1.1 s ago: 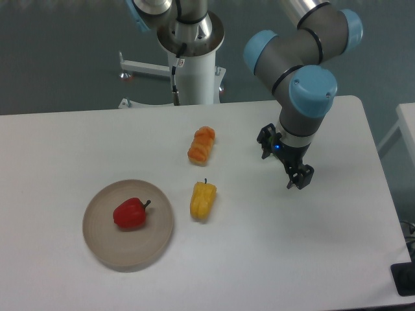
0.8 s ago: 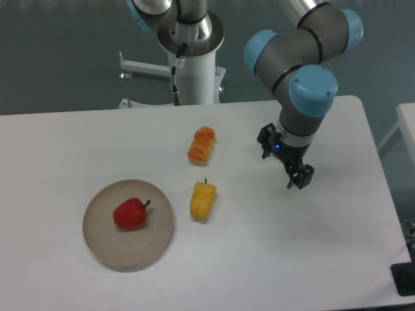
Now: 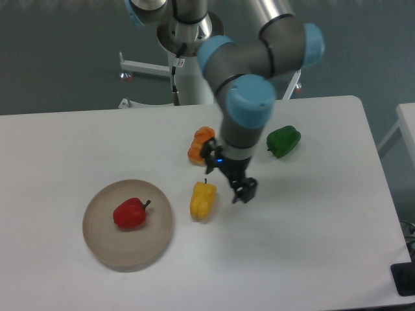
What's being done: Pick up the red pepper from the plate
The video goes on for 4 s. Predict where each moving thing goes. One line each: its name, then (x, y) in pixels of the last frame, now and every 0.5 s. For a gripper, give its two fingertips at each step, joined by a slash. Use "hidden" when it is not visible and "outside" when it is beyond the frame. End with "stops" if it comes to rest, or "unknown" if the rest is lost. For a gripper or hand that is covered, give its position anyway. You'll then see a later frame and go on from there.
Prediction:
red pepper: (130, 213) (130, 213) (130, 213) (130, 213) (138, 210) (153, 205) (232, 177) (278, 160) (287, 157)
gripper: (235, 196)/(208, 170) (179, 203)/(156, 176) (151, 212)/(130, 186) (141, 224)/(122, 198) (133, 218)/(129, 213) (157, 207)/(152, 202) (233, 175)/(229, 171) (283, 161)/(279, 157) (286, 159)/(282, 154)

